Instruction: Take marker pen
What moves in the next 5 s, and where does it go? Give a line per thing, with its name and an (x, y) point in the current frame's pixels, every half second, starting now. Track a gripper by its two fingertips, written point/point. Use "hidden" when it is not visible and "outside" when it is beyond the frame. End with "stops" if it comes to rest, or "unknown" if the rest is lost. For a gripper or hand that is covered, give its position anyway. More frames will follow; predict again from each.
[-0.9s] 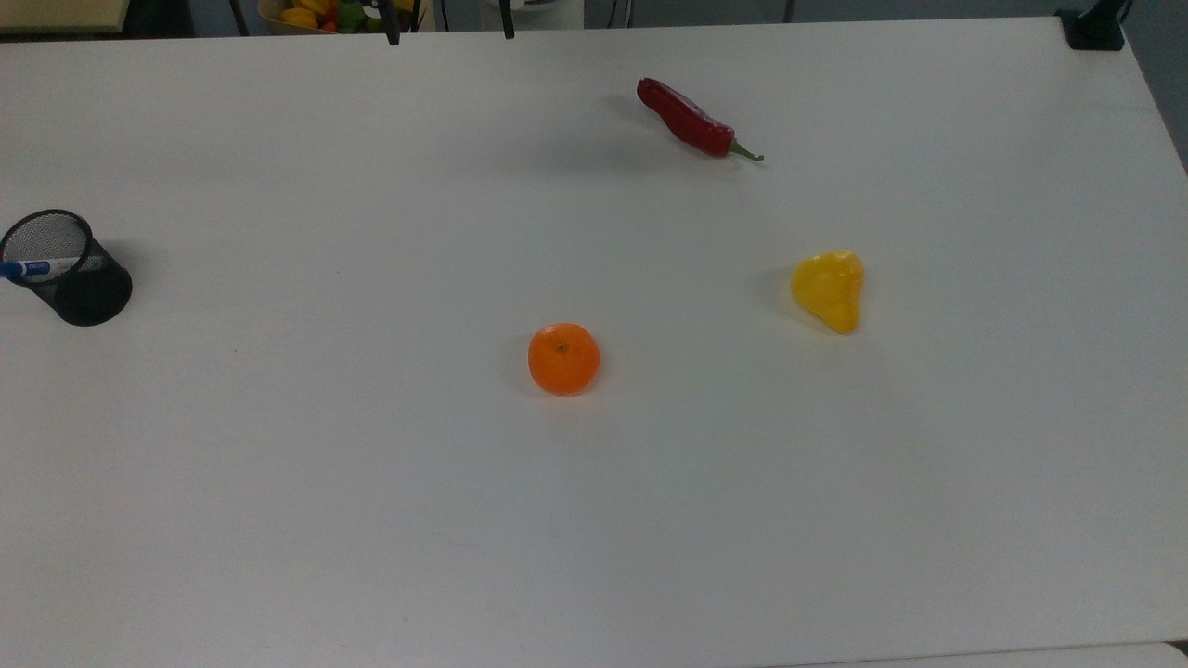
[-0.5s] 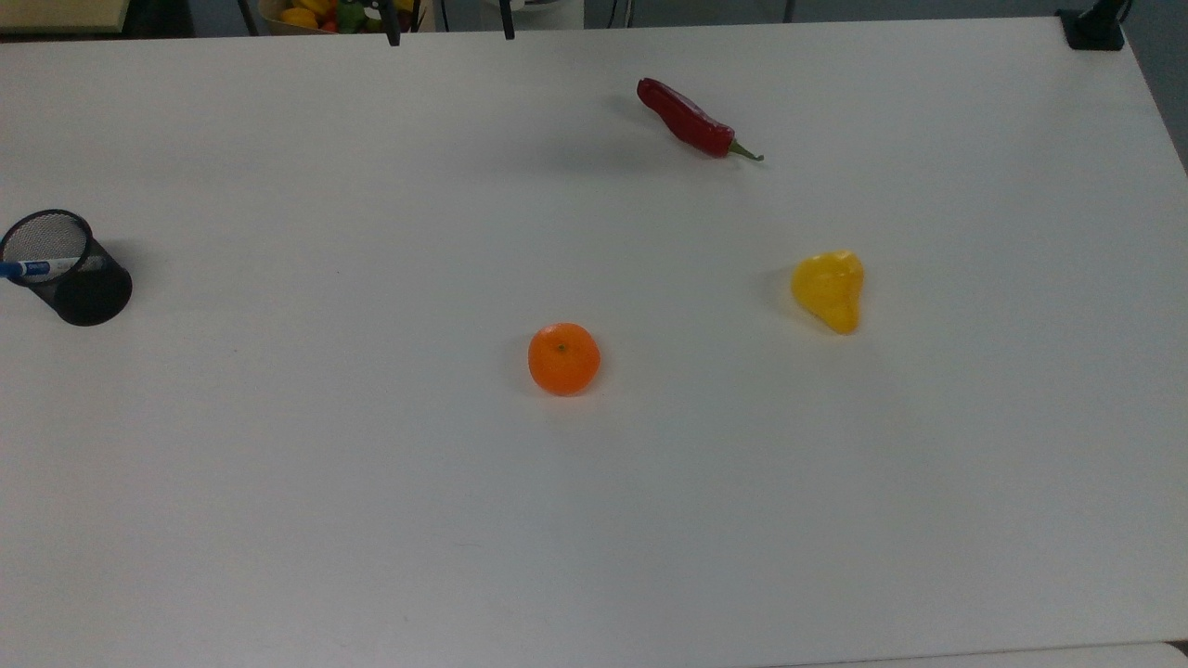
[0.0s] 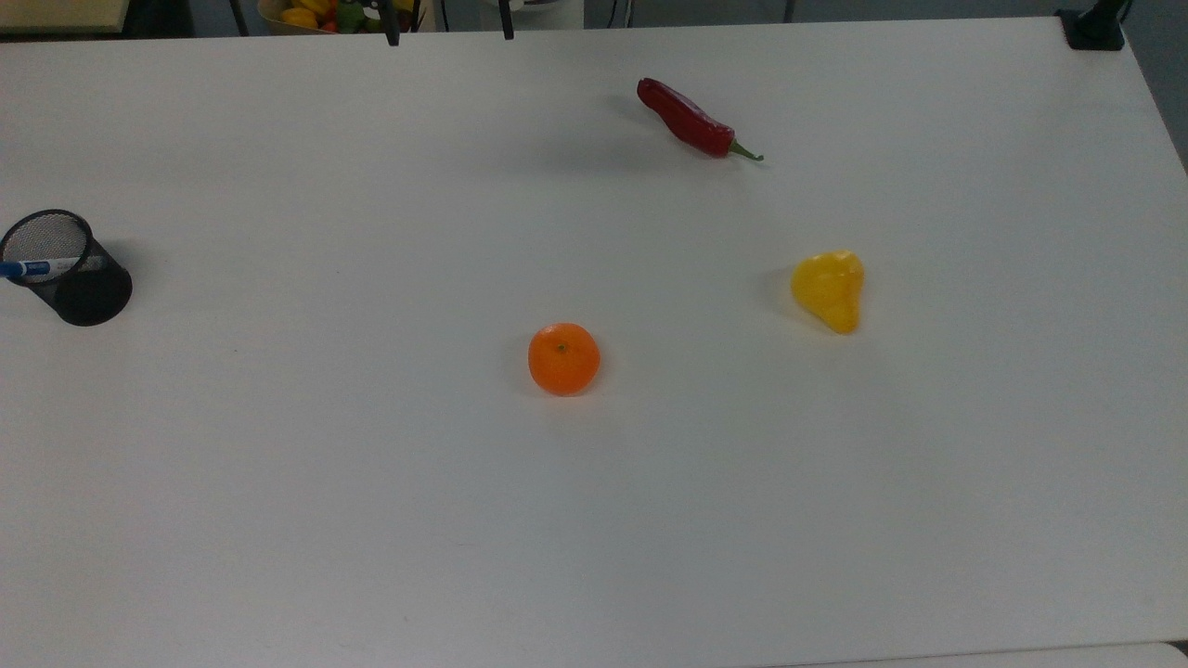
blue and white marker pen: (46, 267) (46, 267) (46, 267) (46, 267) (46, 267) (46, 267) (46, 267) (46, 267) (46, 267) (39, 263) (7, 216)
gripper: (402, 46)/(504, 40) (366, 41)/(468, 40) (207, 38)/(309, 52) (86, 86)/(174, 117) (14, 145)/(87, 188) outside/(29, 243) outside/(20, 263) outside/(9, 279) outside/(13, 290) outside/(2, 286) outside

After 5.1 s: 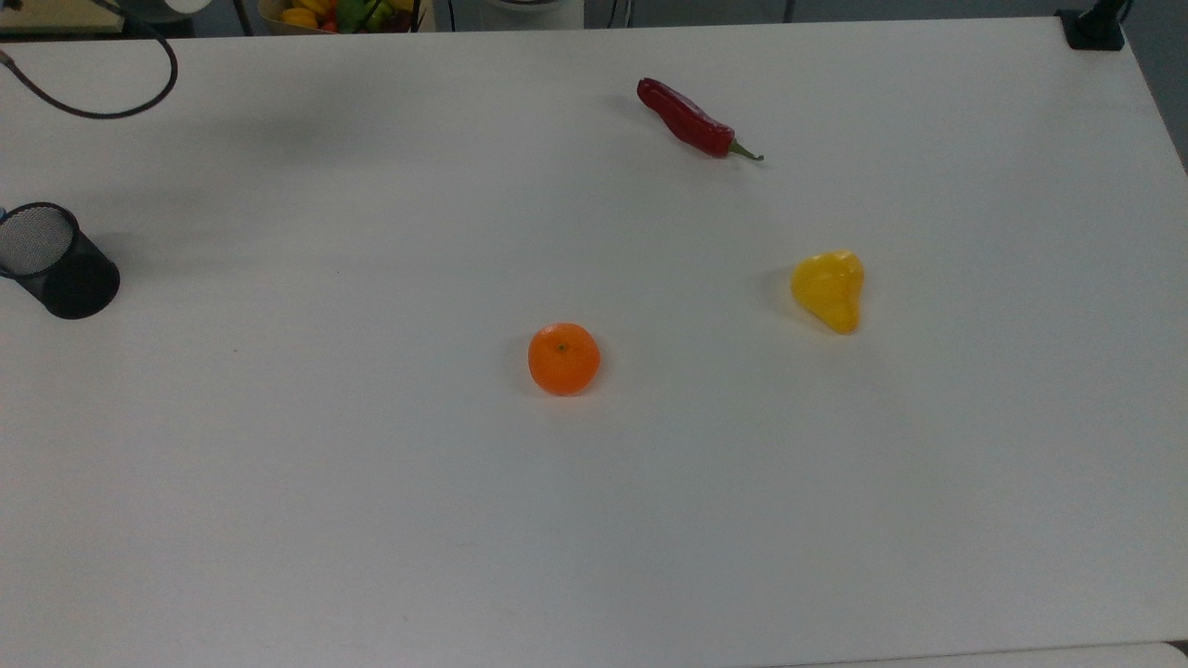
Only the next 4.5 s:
blue and white marker pen: (0, 206) (36, 159) (289, 154) (495, 168) (586, 200) (606, 229) (612, 250) stops
gripper: outside outside (253, 176)/(271, 179) (501, 211)/(519, 209) (581, 256)/(597, 254) (594, 276)/(614, 274) (562, 275)/(632, 266) (518, 200)/(607, 190) (453, 40)/(548, 47) outside

